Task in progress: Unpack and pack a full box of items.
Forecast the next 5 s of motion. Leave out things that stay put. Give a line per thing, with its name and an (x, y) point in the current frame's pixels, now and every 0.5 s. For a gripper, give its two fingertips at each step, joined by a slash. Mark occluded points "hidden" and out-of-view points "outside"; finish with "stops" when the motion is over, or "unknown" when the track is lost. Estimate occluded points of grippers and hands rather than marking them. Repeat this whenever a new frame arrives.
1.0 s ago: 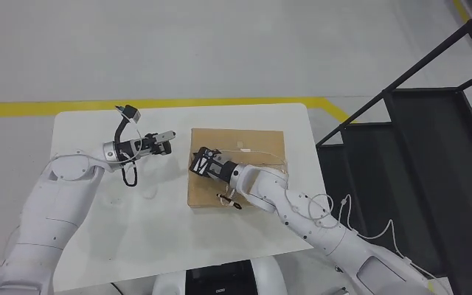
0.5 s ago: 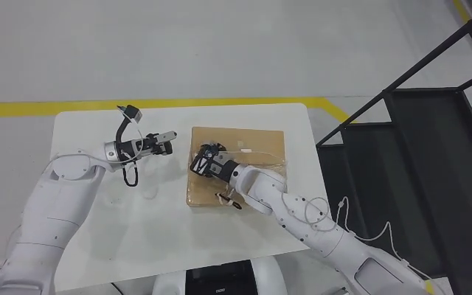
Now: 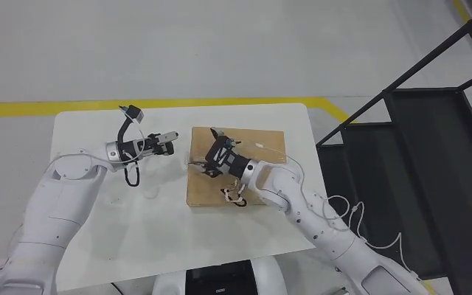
robot's left gripper: (176, 144)/(176, 134) (179, 137)/(177, 132) (210, 143)/(207, 140) (217, 159)/(219, 149) (216, 160)/(220, 149) (210, 152)/(209, 142) (194, 157)/(191, 145) (188, 157)/(184, 145) (181, 142)/(176, 135) (177, 134)/(171, 130) (187, 139)/(183, 134)
robot's right gripper: (188, 169)/(213, 129) (217, 187)/(220, 146) (229, 173)/(228, 154) (240, 175)/(239, 166) (236, 170)/(240, 165) (254, 160)/(254, 157) (268, 161)/(268, 161) (282, 159)/(280, 159) (296, 144)/(298, 131) (289, 141)/(304, 127) (289, 141)/(304, 127)

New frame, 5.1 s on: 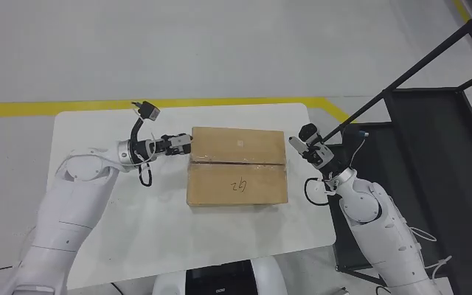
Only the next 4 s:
robot's left gripper: (193, 142)/(190, 138) (188, 149)/(190, 141) (189, 151)/(191, 143) (192, 153)/(190, 148) (191, 155)/(191, 146) (189, 155)/(189, 147) (194, 158)/(194, 149) (186, 151)/(184, 142) (170, 136)/(163, 132)

